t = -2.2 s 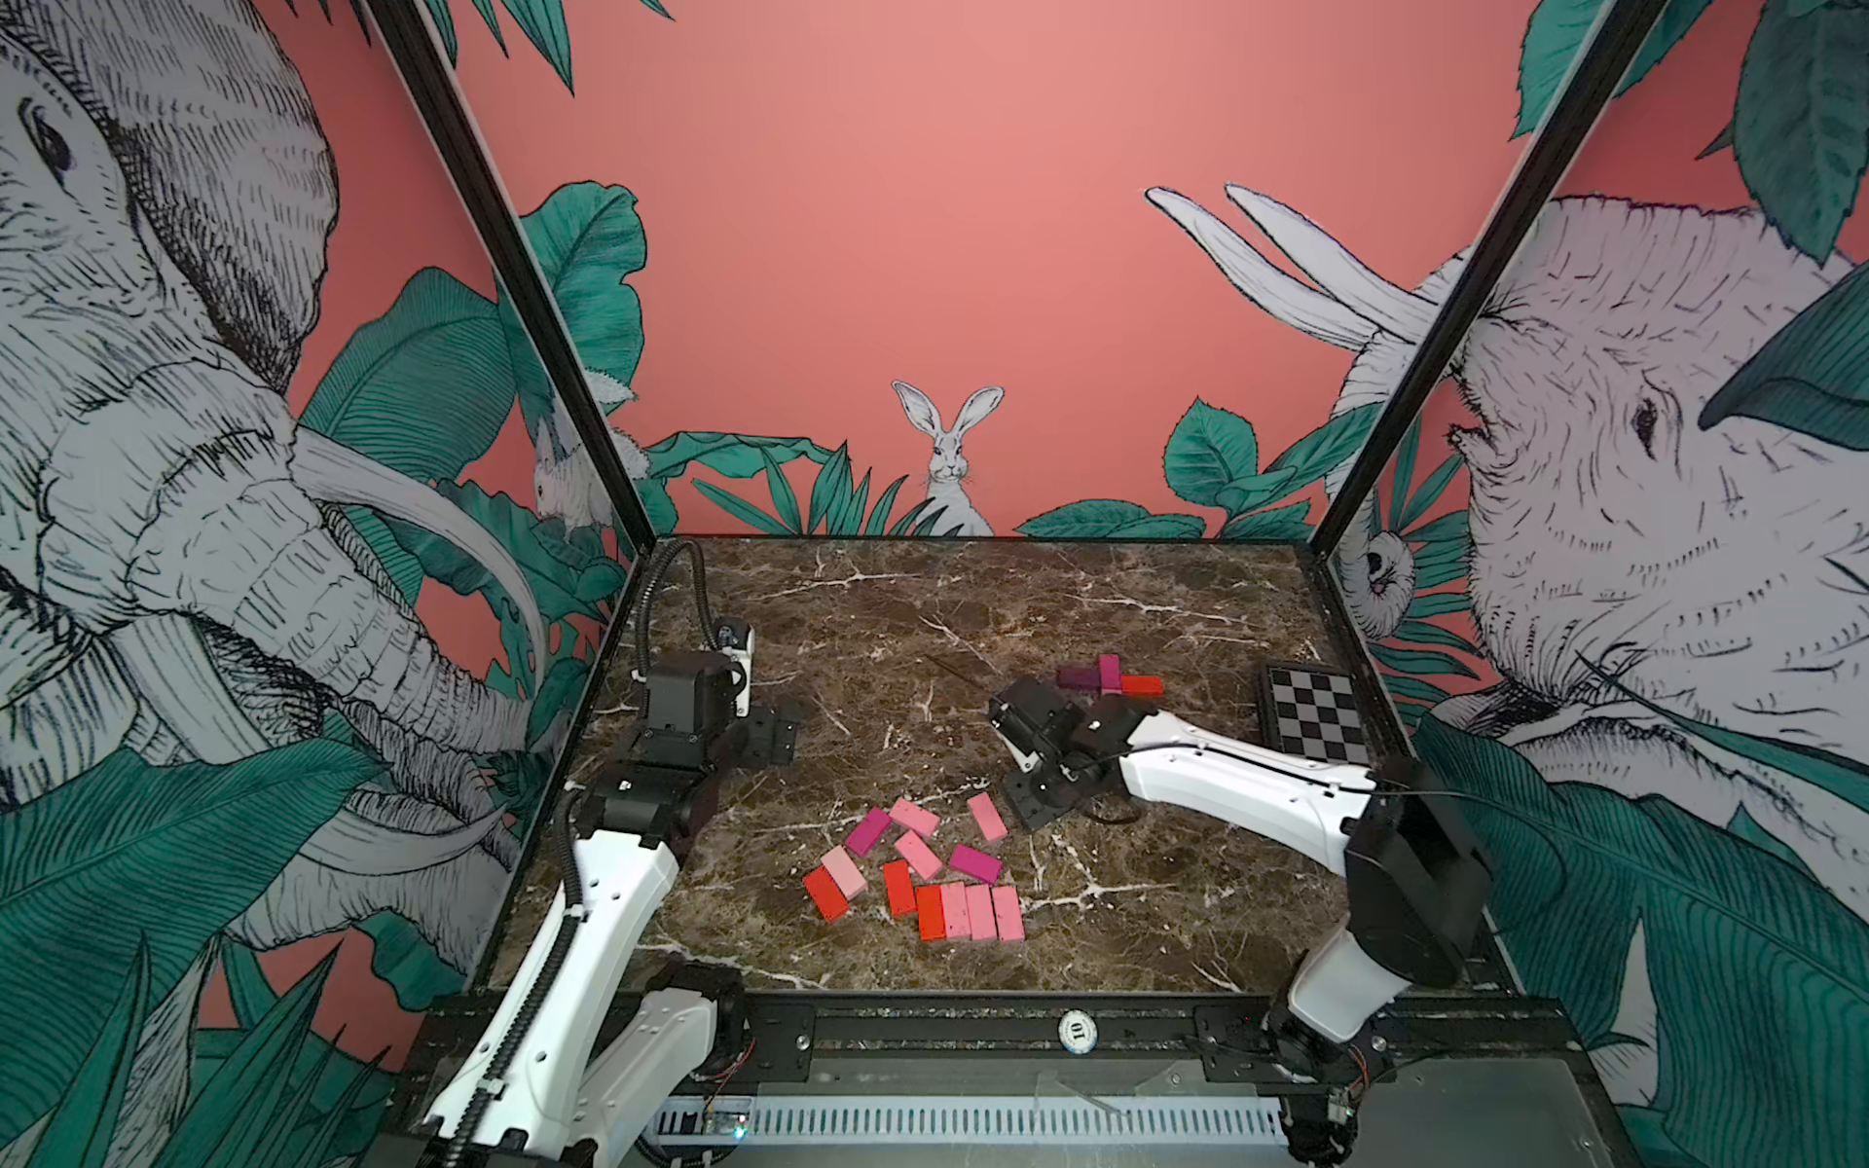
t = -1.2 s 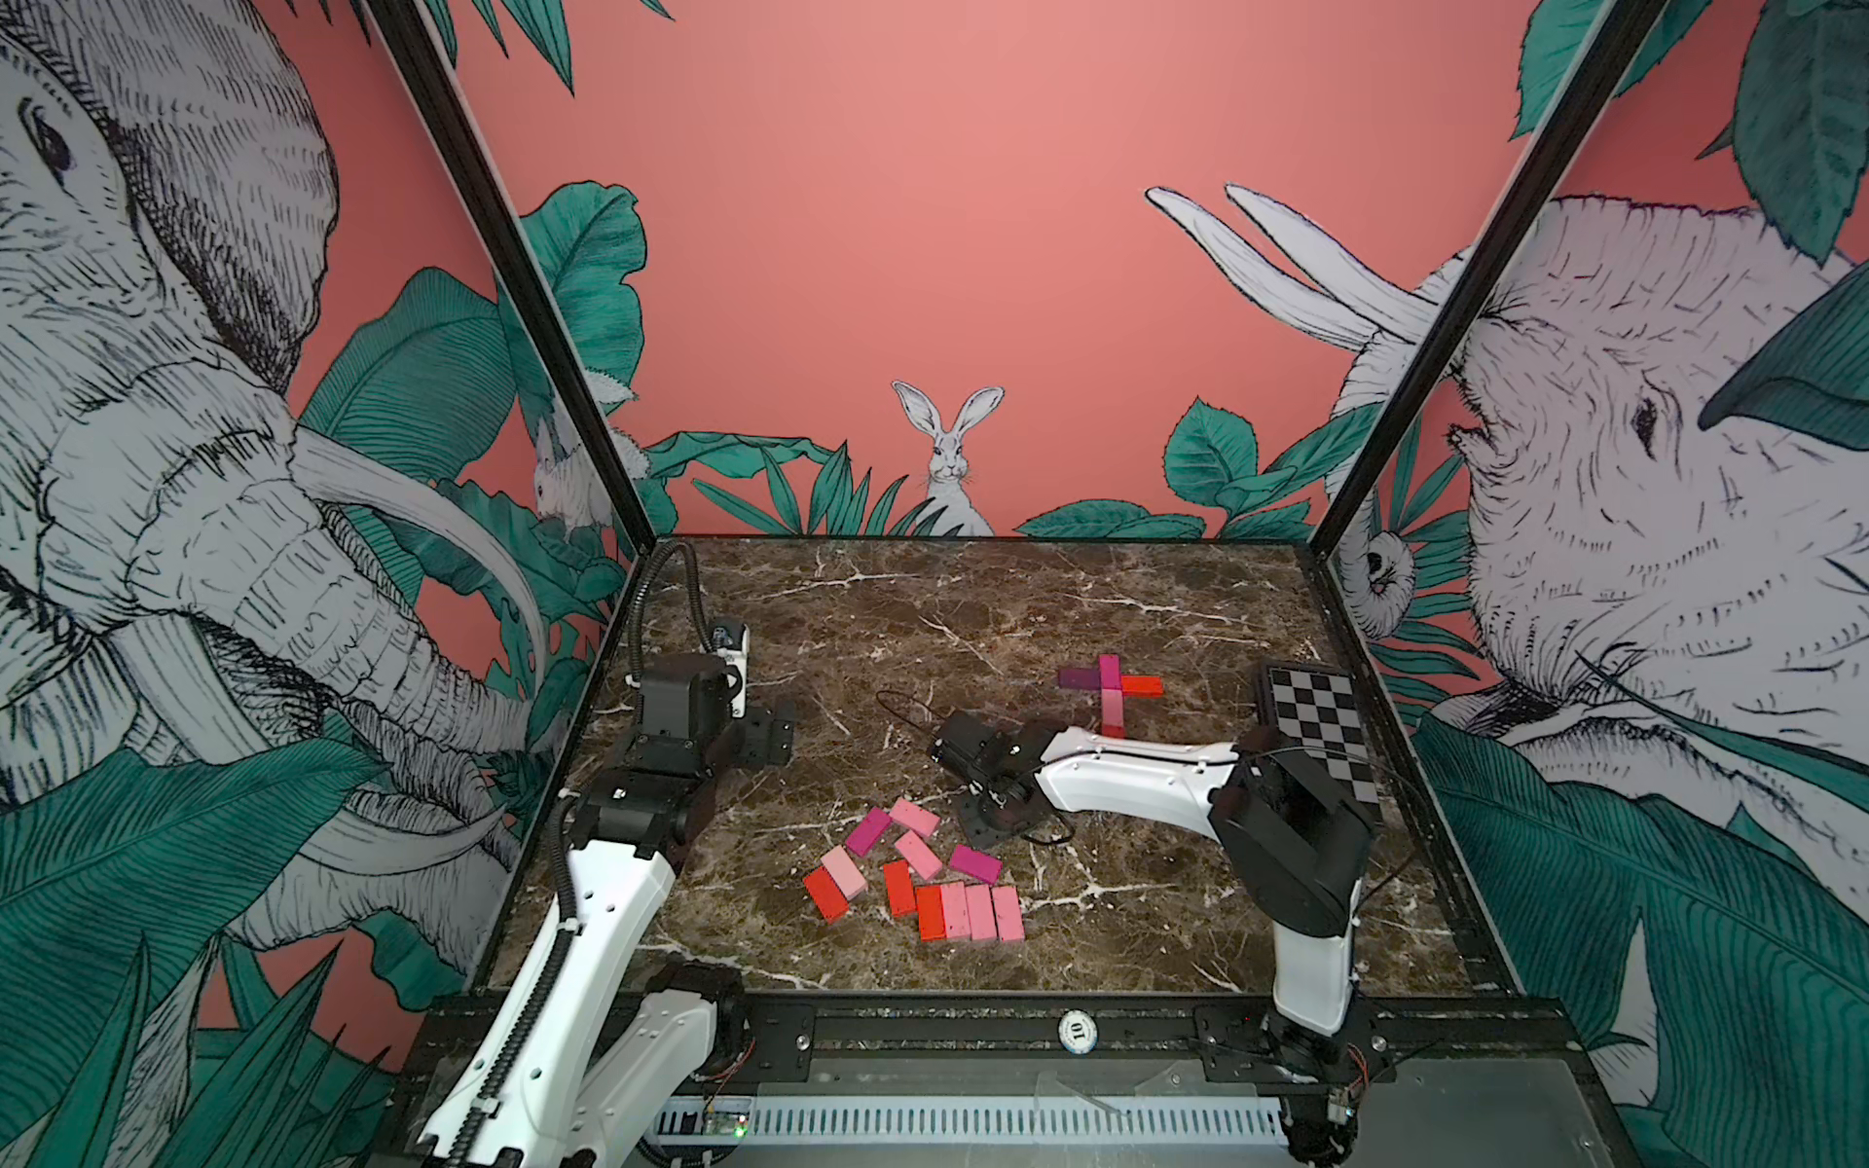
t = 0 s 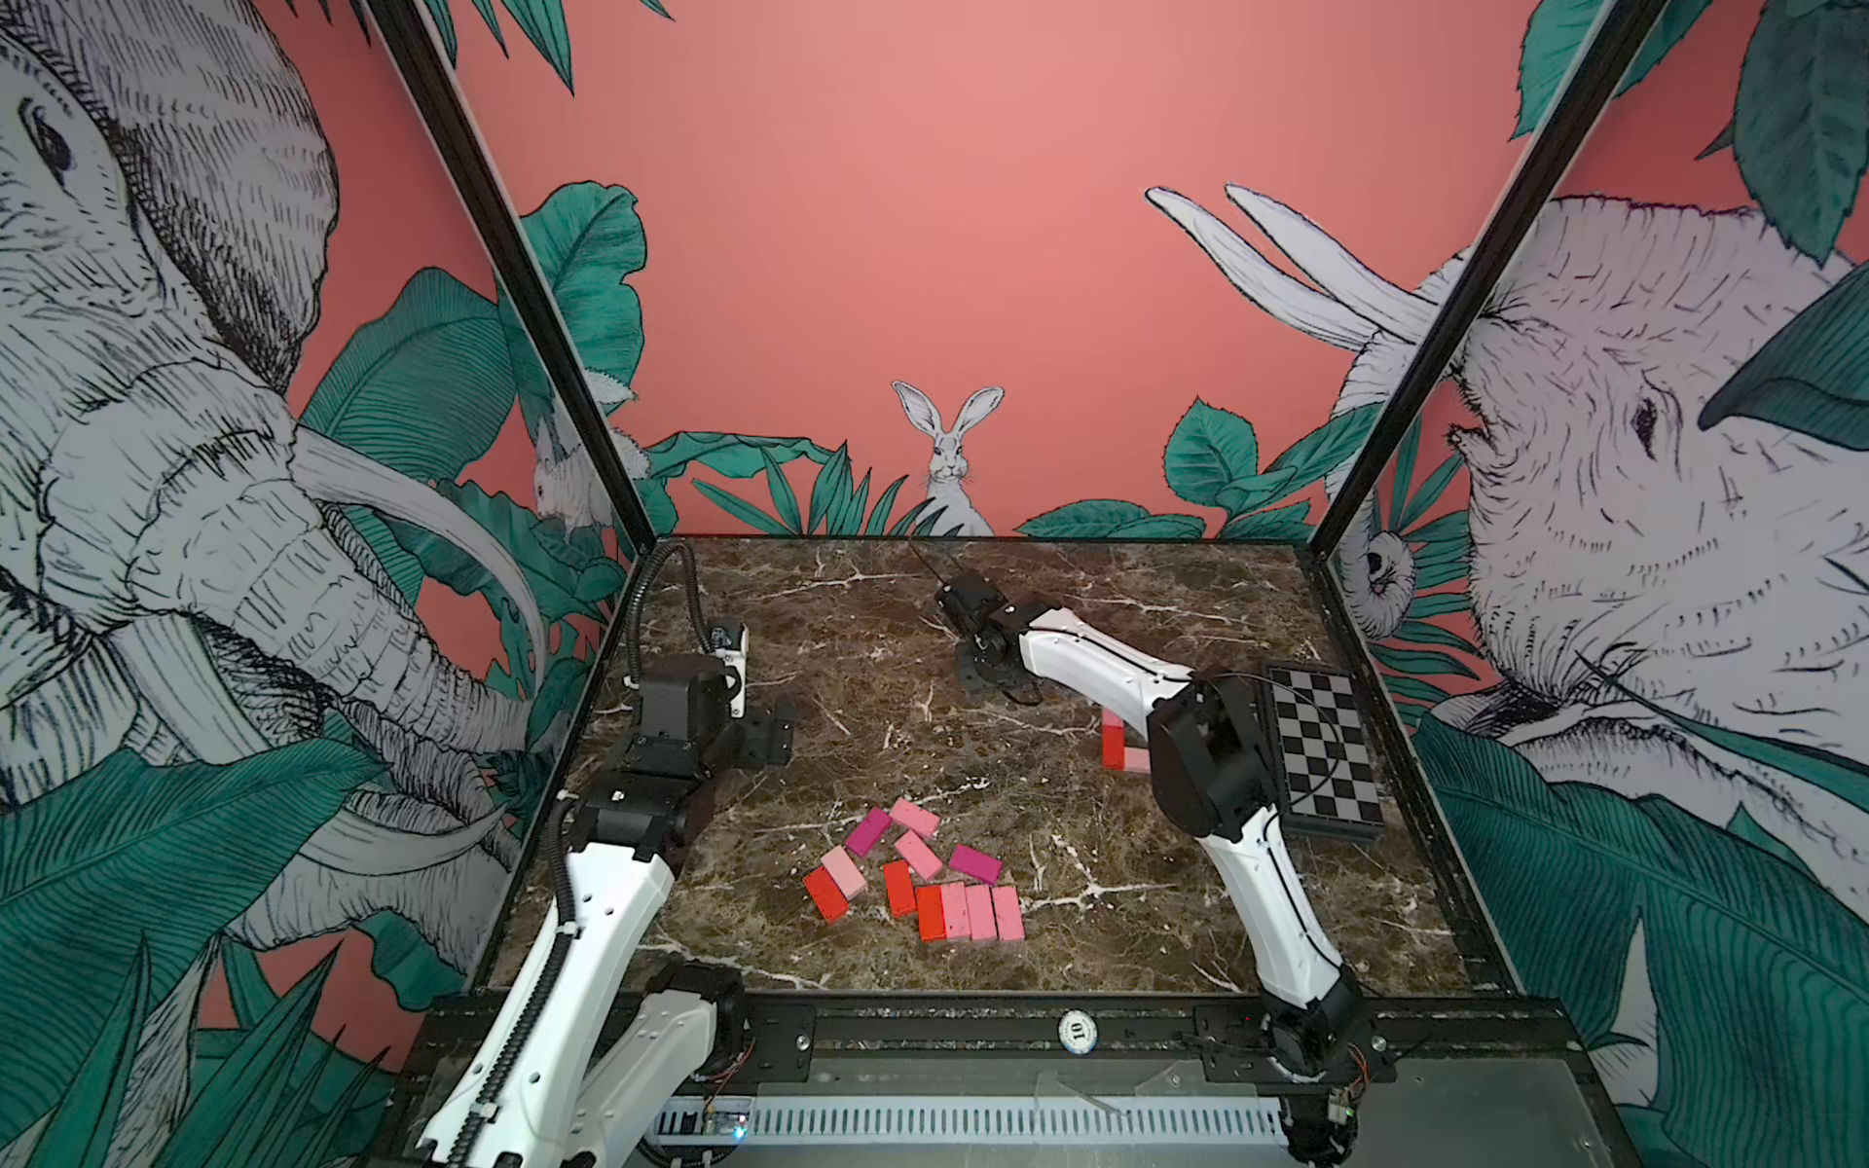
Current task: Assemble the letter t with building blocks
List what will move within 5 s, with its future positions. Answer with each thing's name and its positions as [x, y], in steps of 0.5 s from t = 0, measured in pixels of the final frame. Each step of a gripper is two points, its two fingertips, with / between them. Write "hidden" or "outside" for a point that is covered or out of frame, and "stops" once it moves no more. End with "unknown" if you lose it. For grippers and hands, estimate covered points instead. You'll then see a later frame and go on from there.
magenta block: [975, 864] [975, 864] [975, 864] [975, 864] [975, 864] [975, 864] [975, 864] hidden hidden [949, 710] [945, 694]
robot's right gripper: [982, 677]/[998, 674] [981, 679]/[996, 677] [979, 682]/[995, 681] [967, 693]/[1012, 687] [998, 733]/[1033, 705] [1004, 862]/[1021, 833] [971, 873]/[985, 847] [969, 877]/[982, 853] [978, 859]/[986, 843] [962, 758]/[965, 741] [945, 699]/[946, 683]

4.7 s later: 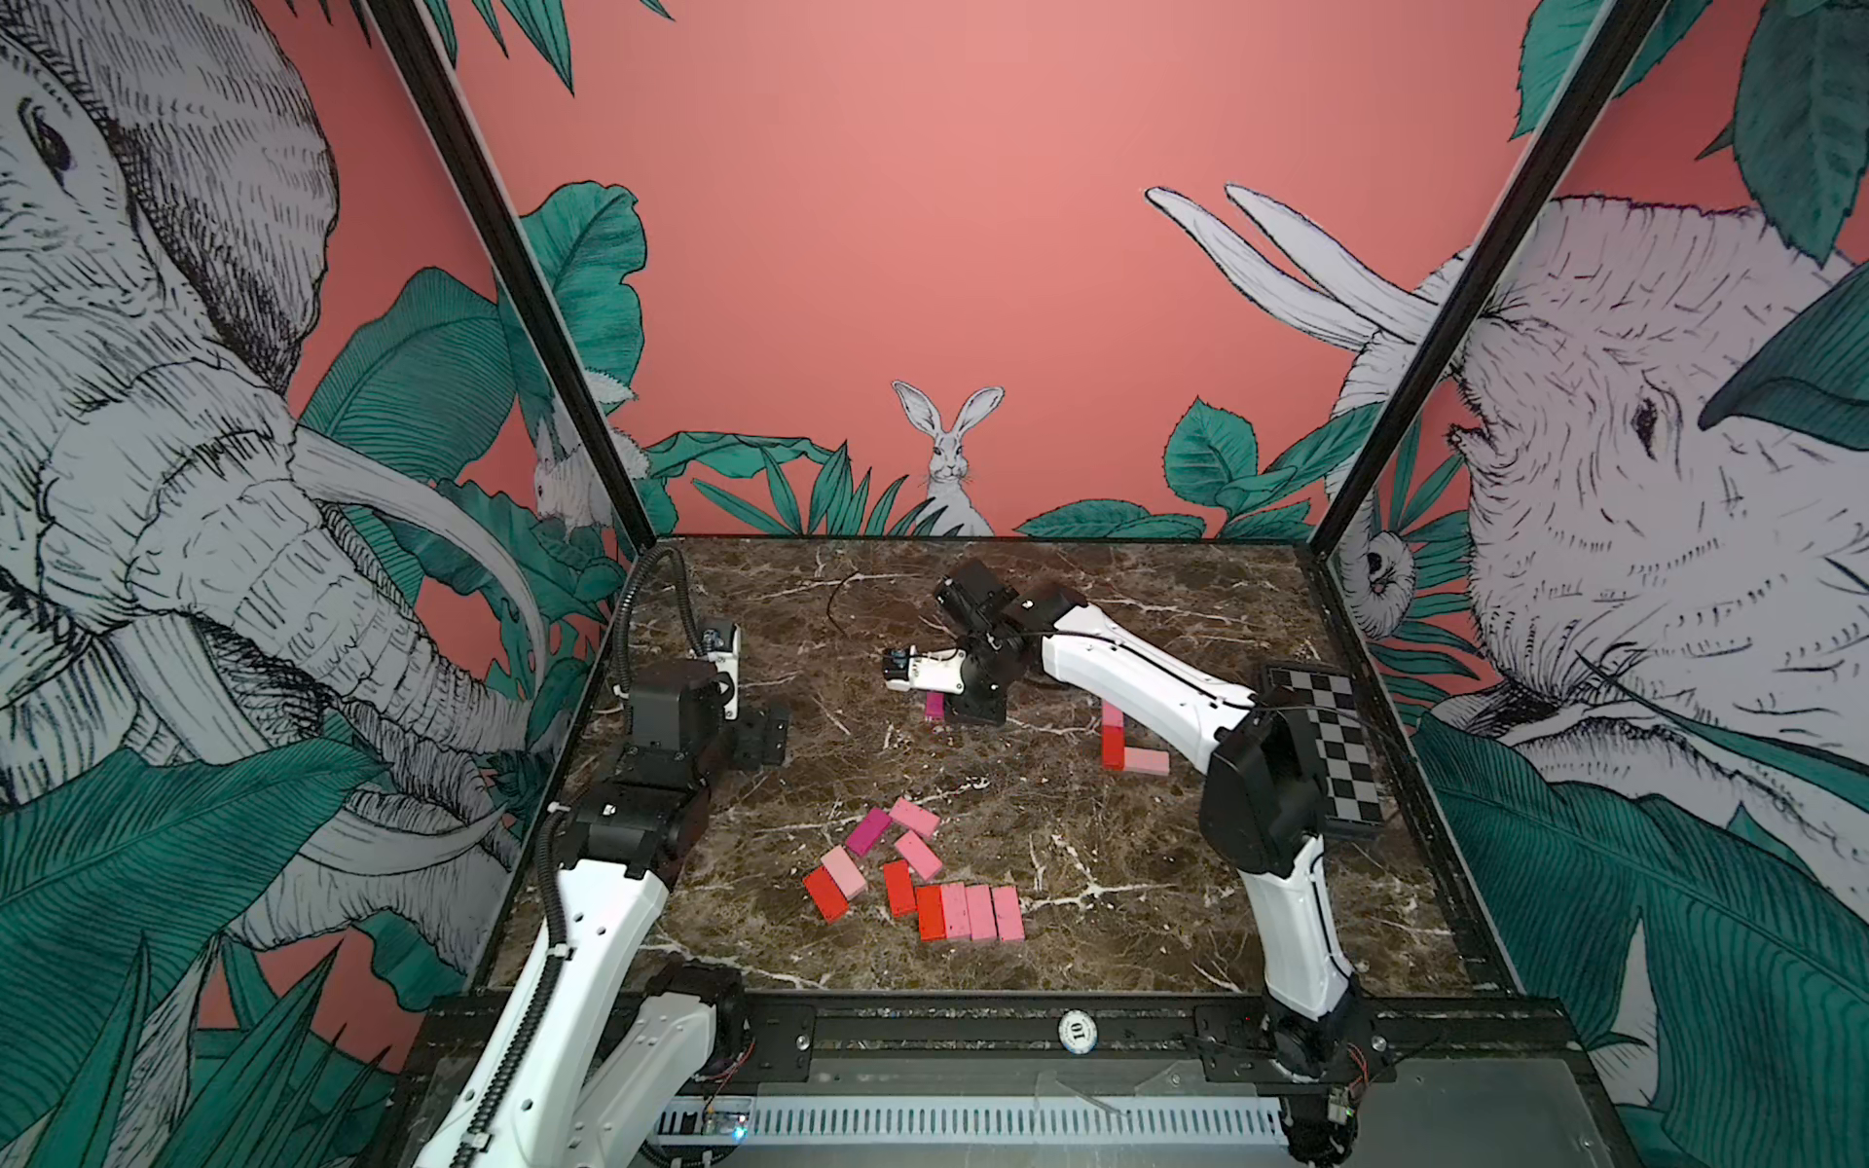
robot's right gripper: [950, 719]/[950, 703] [945, 695]/[945, 680] [948, 694]/[947, 679] [955, 695]/[955, 680] [957, 695]/[957, 680] [959, 694]/[959, 680] [959, 694]/[959, 680] [960, 698]/[960, 680] [961, 702]/[961, 679] [955, 707]/[958, 661] [953, 681]/[975, 638]

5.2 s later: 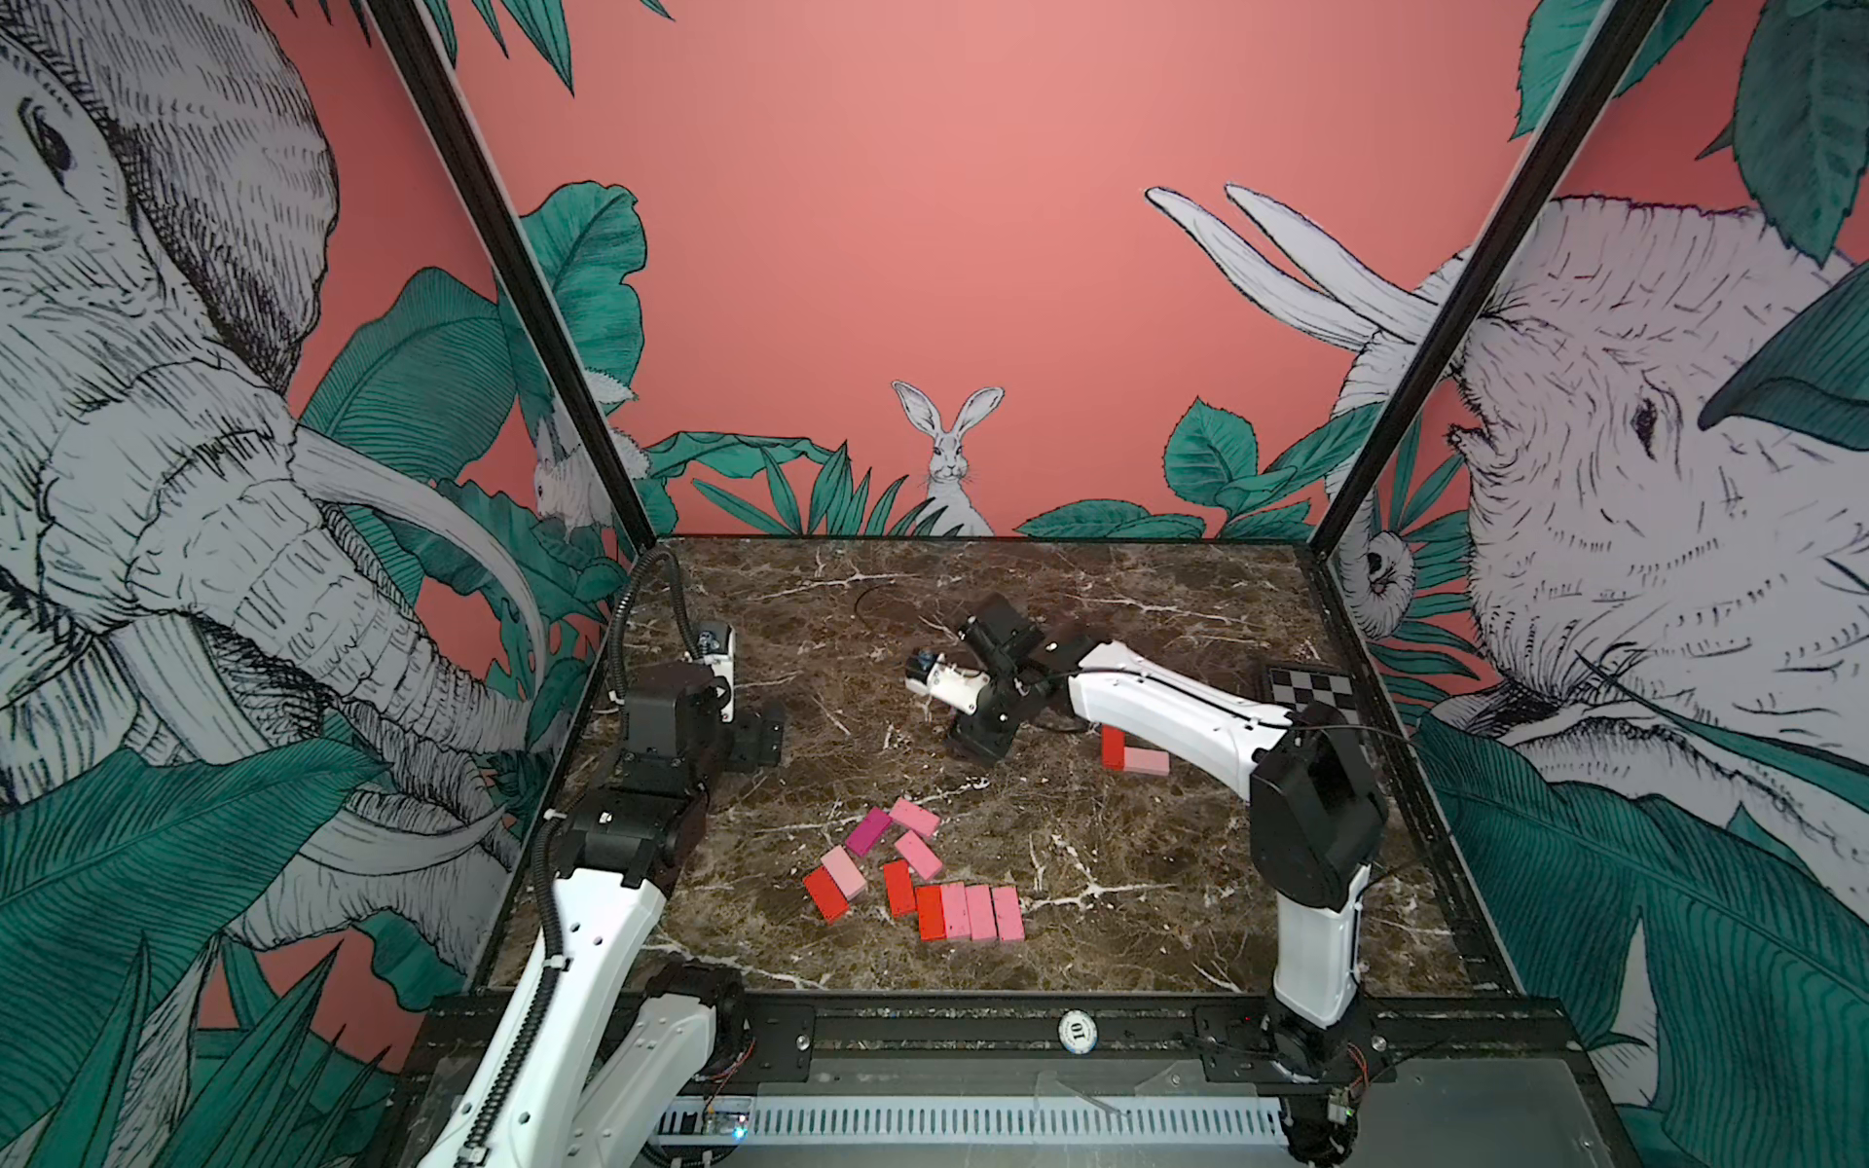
pink block: [914, 818] [914, 818] hidden hidden [979, 774] [1031, 689] [1038, 675] [1035, 681] [1029, 679] stops
robot's left gripper: [680, 694]/[767, 701] [674, 693]/[763, 699] [675, 694]/[763, 700] [690, 692]/[776, 701] [728, 688]/[808, 707] [773, 692]/[841, 721] [781, 708]/[845, 749] [781, 703]/[844, 745] [782, 684]/[846, 724] stops
robot's right gripper: [948, 756]/[967, 718] [911, 823]/[932, 794] [902, 827]/[922, 801] [913, 818]/[922, 805] [983, 787]/[990, 772] [1030, 701]/[1031, 685] [1038, 679]/[1036, 664] [1032, 694]/[1028, 680] stops

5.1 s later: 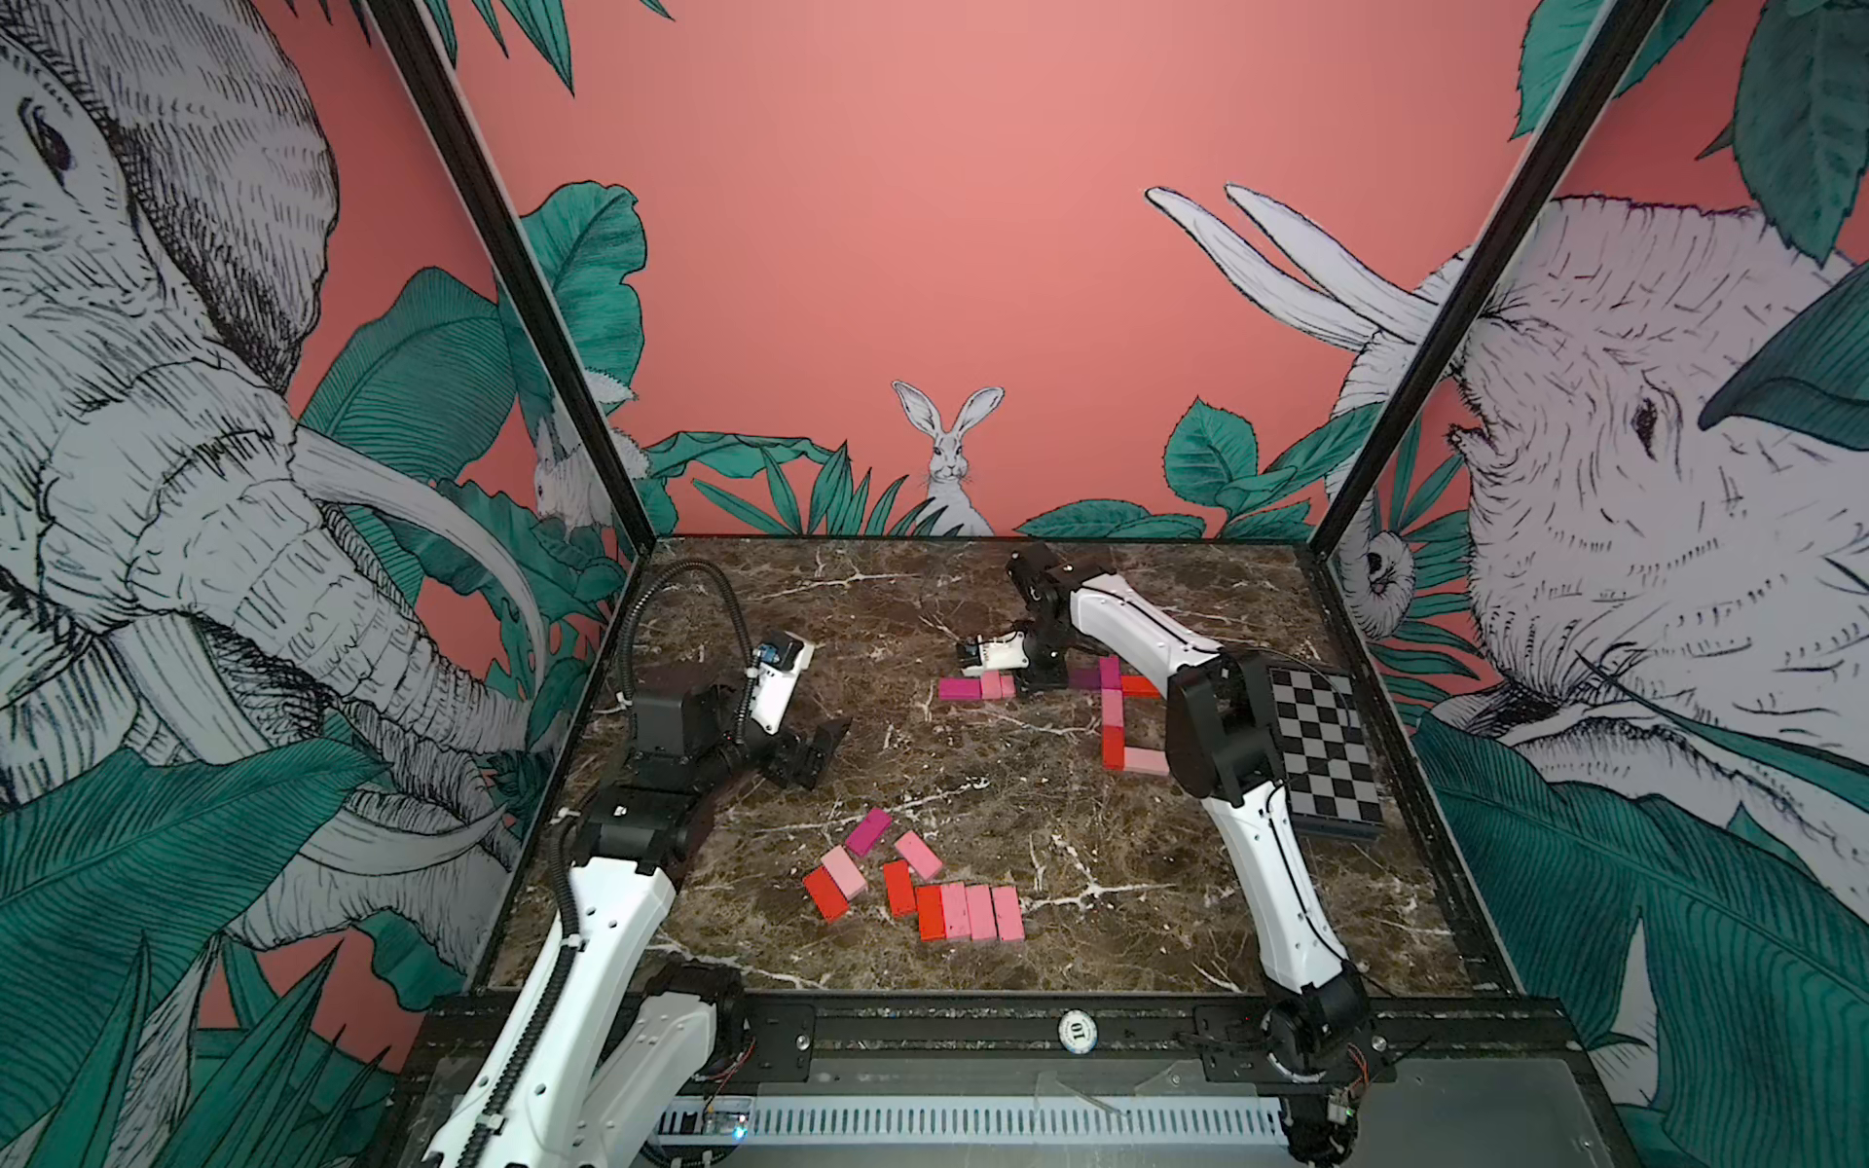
robot's right gripper: [1018, 695]/[1015, 682] [1018, 696]/[1015, 682] [1018, 696]/[1015, 682] [1014, 697]/[1012, 683] [1014, 697]/[1012, 683] [1013, 700]/[1011, 682] [1012, 704]/[1009, 675] [1002, 702]/[1004, 663] [1004, 646]/[1029, 599] [1024, 779]/[1054, 747] [1016, 871]/[1051, 853]

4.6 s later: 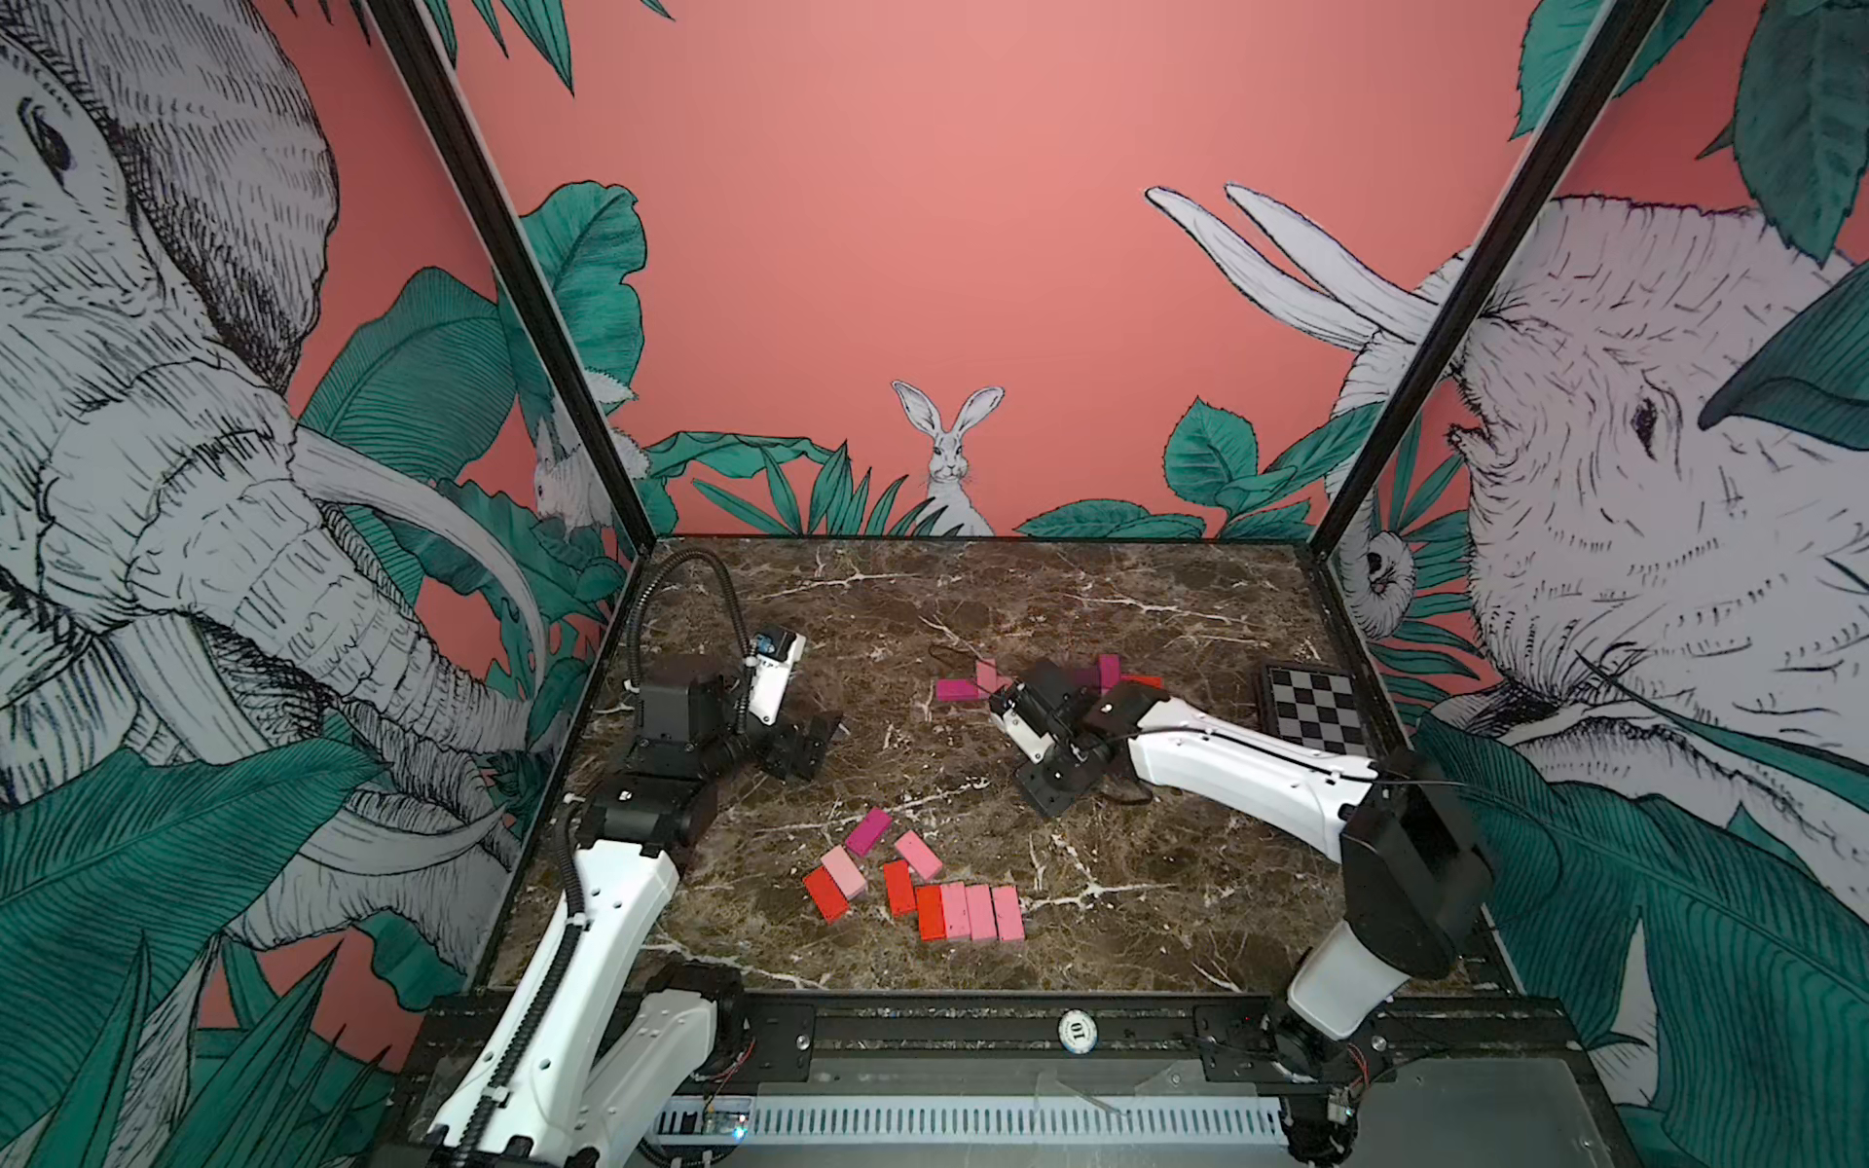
pink block: [1008, 914] [1008, 914] hidden hidden hidden hidden hidden hidden hidden [987, 724] [990, 727]
robot's right gripper: [1027, 800]/[1058, 773] [1007, 880]/[1044, 863] [999, 914]/[1033, 902] [1005, 920]/[1029, 912] [1010, 916]/[1027, 911] [1025, 875]/[1043, 870] [1020, 761]/[1037, 757] [998, 725]/[1014, 722] [975, 719]/[991, 717] stops

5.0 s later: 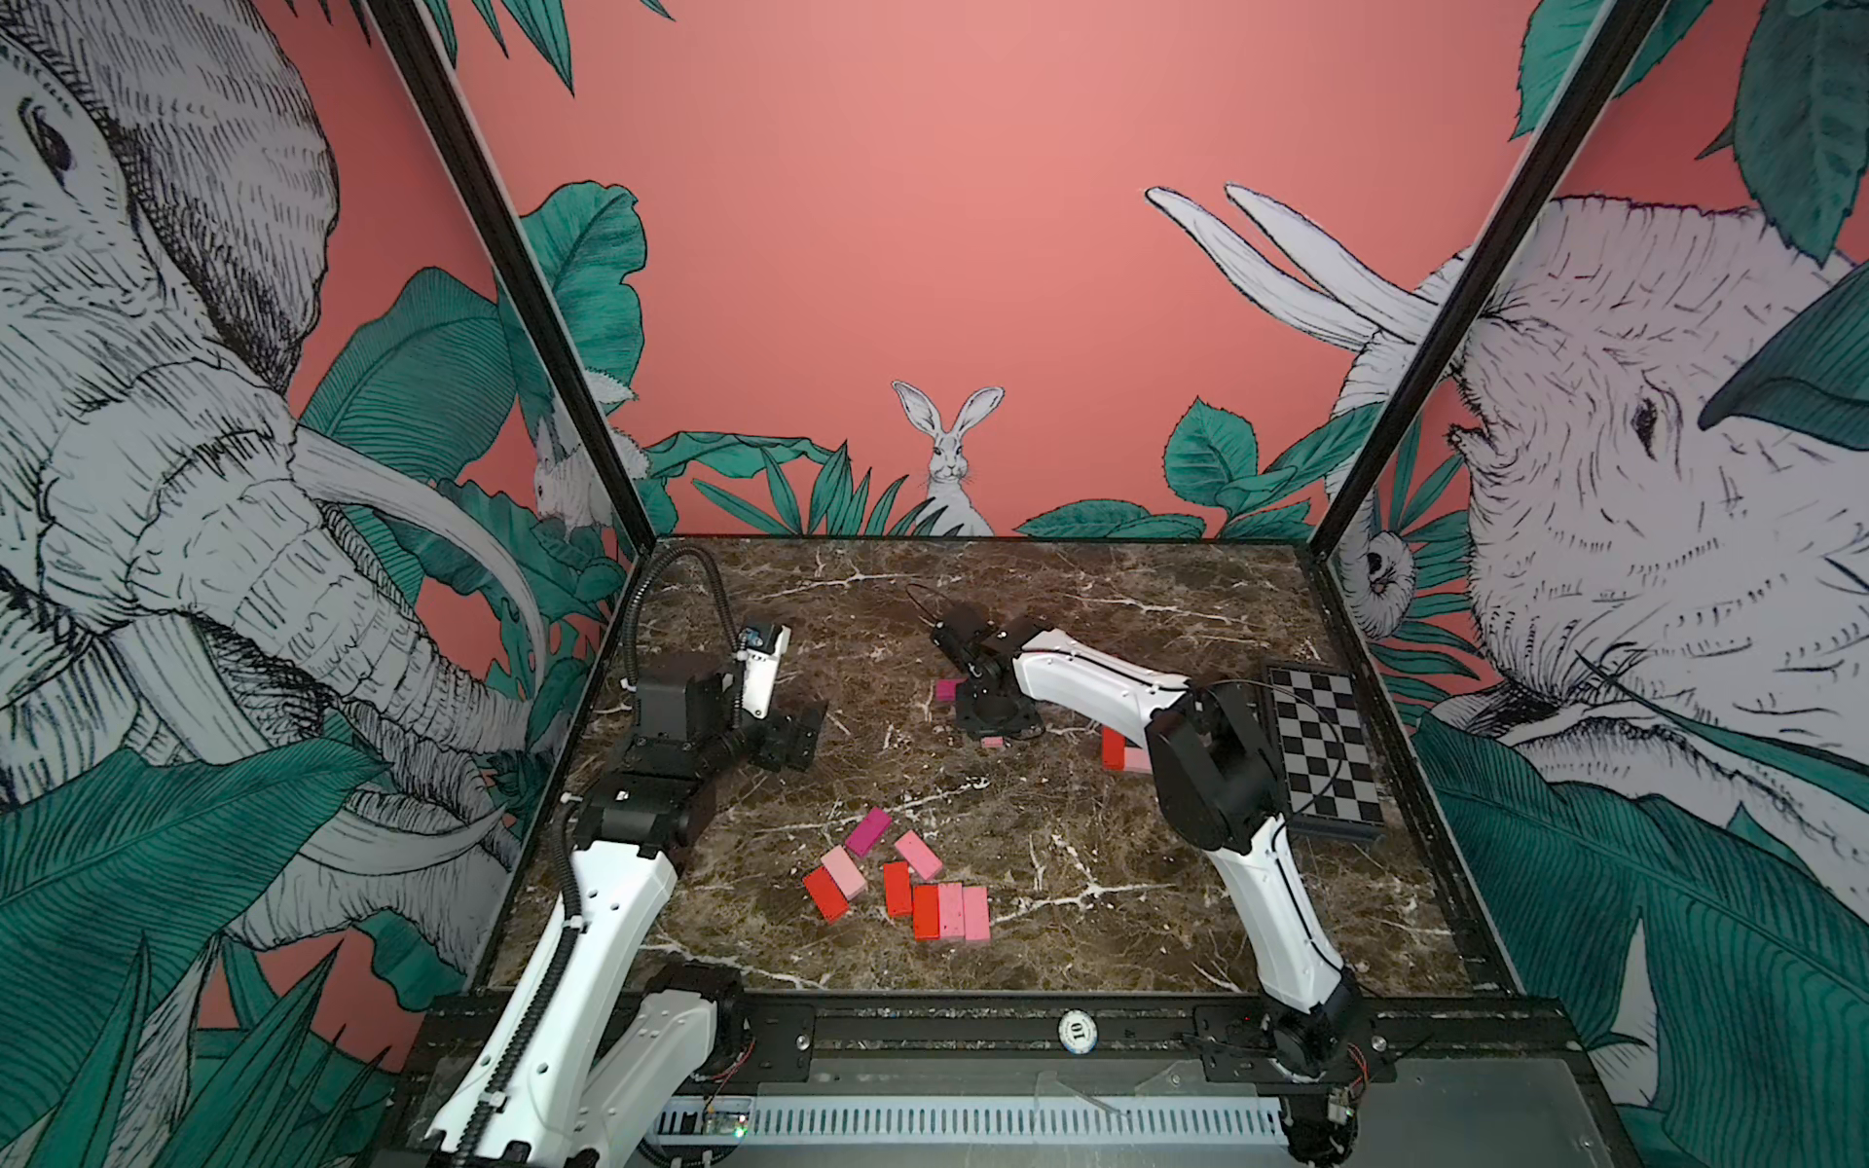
robot's right gripper: [982, 729]/[998, 728] [980, 727]/[1005, 726] [982, 726]/[1006, 726] [982, 725]/[1002, 724] [980, 722]/[999, 721] [980, 719]/[999, 718] [979, 718]/[999, 717] [978, 718]/[1001, 717] [968, 719]/[1010, 717] [986, 732]/[1039, 725] [1012, 888]/[1053, 878]

